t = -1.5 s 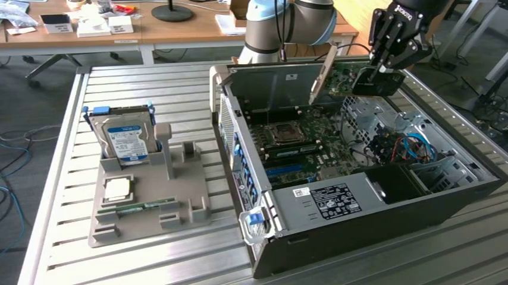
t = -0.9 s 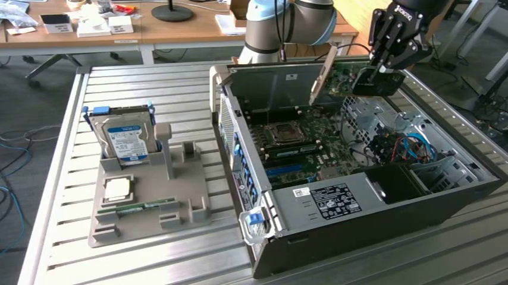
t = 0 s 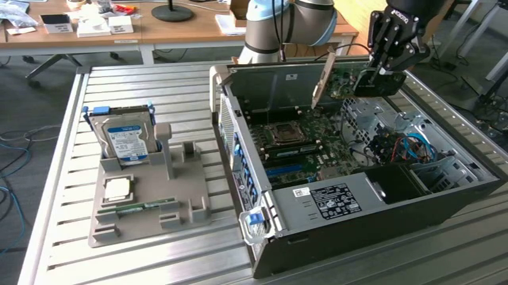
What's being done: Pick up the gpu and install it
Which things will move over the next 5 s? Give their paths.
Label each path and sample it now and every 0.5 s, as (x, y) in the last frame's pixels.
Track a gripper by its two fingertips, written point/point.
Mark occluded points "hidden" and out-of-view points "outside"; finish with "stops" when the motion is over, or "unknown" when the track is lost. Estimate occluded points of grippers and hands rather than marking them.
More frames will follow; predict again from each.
green and black graphics card: (358, 78) (358, 78) (357, 79) (354, 81) (352, 83) (352, 83) (352, 83) (350, 83) (348, 84) stops
gripper: (371, 76)/(375, 82) (371, 77)/(375, 83) (370, 77)/(374, 83) (364, 80)/(369, 85) (364, 80)/(369, 86) (364, 80)/(369, 86) (364, 80)/(369, 86) (362, 80)/(366, 86) (360, 80)/(364, 86) (359, 82)/(364, 88) (357, 85)/(362, 91)

